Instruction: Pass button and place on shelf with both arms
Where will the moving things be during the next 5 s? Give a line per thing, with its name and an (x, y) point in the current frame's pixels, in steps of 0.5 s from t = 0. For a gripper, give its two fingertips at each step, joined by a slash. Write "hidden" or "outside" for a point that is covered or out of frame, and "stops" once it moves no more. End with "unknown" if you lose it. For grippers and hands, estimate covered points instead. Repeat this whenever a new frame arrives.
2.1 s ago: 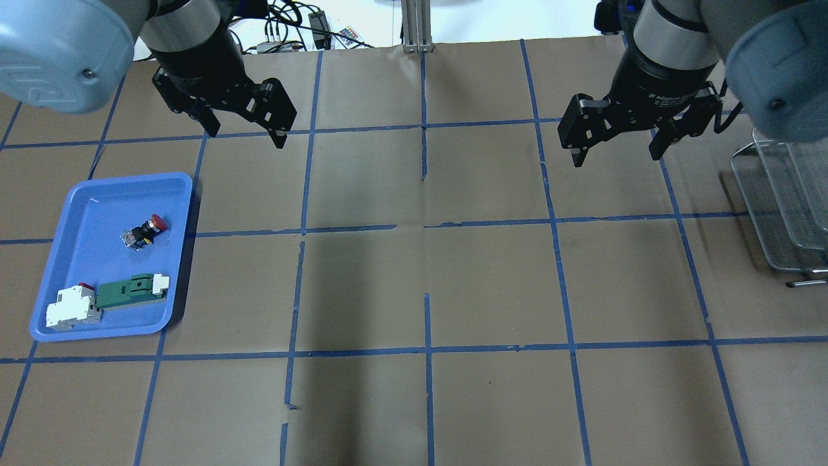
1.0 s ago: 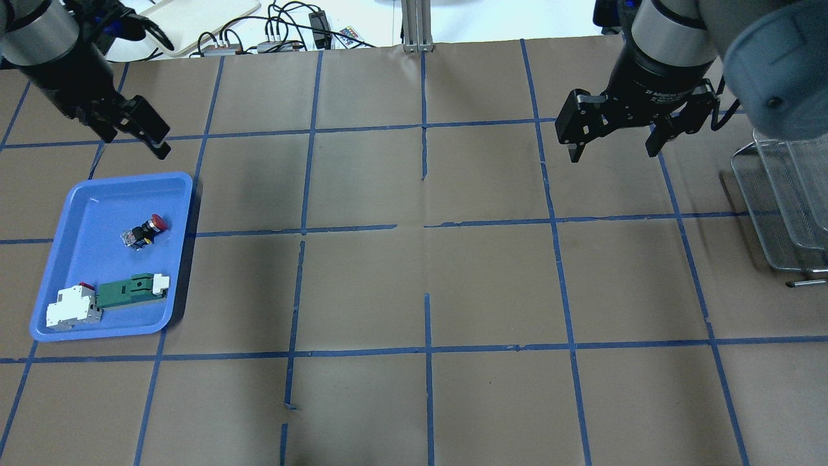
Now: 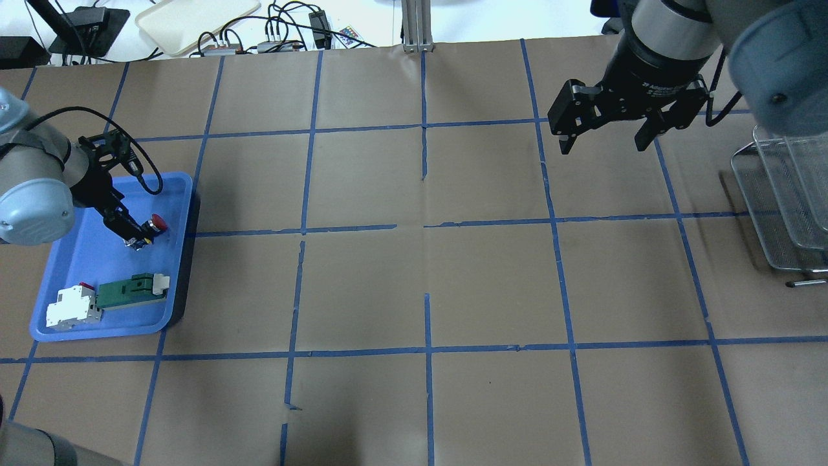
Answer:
red-capped push button: (144, 232) (144, 232) (145, 229) (159, 197) (255, 152) (370, 128) (456, 114) (482, 107) (495, 106) (504, 107) (513, 108)
robot's left gripper: (120, 200)/(141, 233) (134, 224)/(151, 255) (130, 234)/(141, 253) (147, 199)/(152, 214) (241, 154)/(242, 171) (364, 130)/(364, 149) (448, 113)/(448, 136) (473, 108)/(472, 132) (484, 107)/(483, 132) (493, 106)/(493, 132) (505, 111)/(504, 138)
robot's right gripper: (567, 148)/(636, 145) (574, 145)/(644, 140) (574, 145)/(644, 140) (574, 146)/(643, 142) (573, 149)/(643, 144) (572, 153)/(638, 138) (547, 149)/(601, 127) (555, 150)/(581, 112) (542, 151)/(556, 92) (550, 130)/(553, 67) (547, 124)/(551, 65)

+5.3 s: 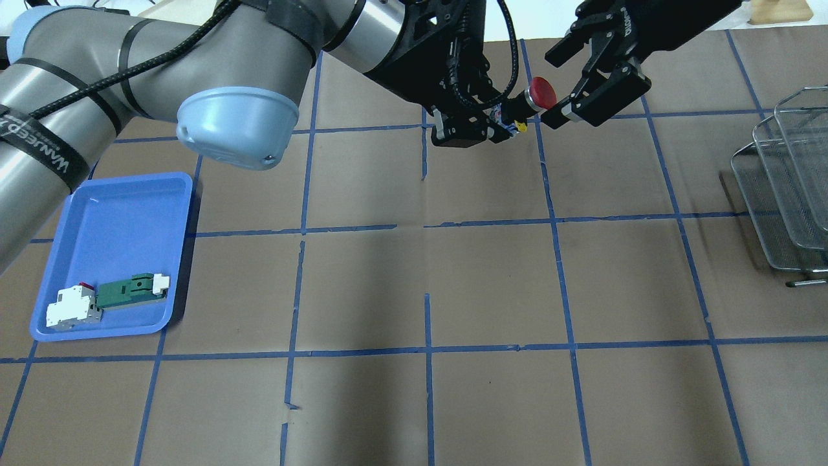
red-capped push button: (519, 109) (519, 108) (519, 108) (519, 107) (522, 107) (541, 105) hidden hidden hidden hidden hidden
robot's left gripper: (506, 111)/(505, 138) (506, 110)/(505, 137) (505, 108)/(504, 136) (505, 107)/(504, 135) (497, 93)/(496, 138) (448, 89)/(452, 153) (346, 106)/(364, 160) (264, 111)/(298, 152) (241, 126)/(295, 143) (228, 144)/(290, 143) (213, 148)/(278, 145)
robot's right gripper: (546, 122)/(549, 65) (541, 126)/(543, 69) (530, 131)/(531, 74) (523, 121)/(523, 95) (523, 121)/(523, 95) (556, 114)/(556, 91) (722, 103)/(727, 87) outside outside outside outside

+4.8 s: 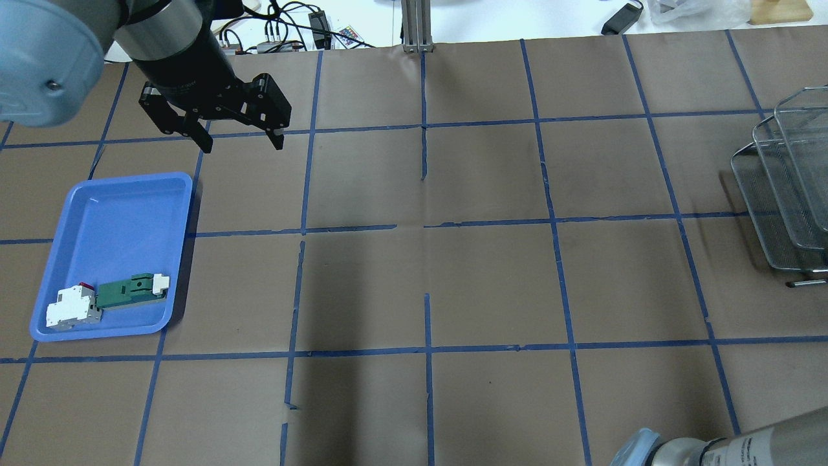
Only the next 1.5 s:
robot's right gripper: outside outside (716, 136)/(770, 109) (602, 139)/(675, 137)

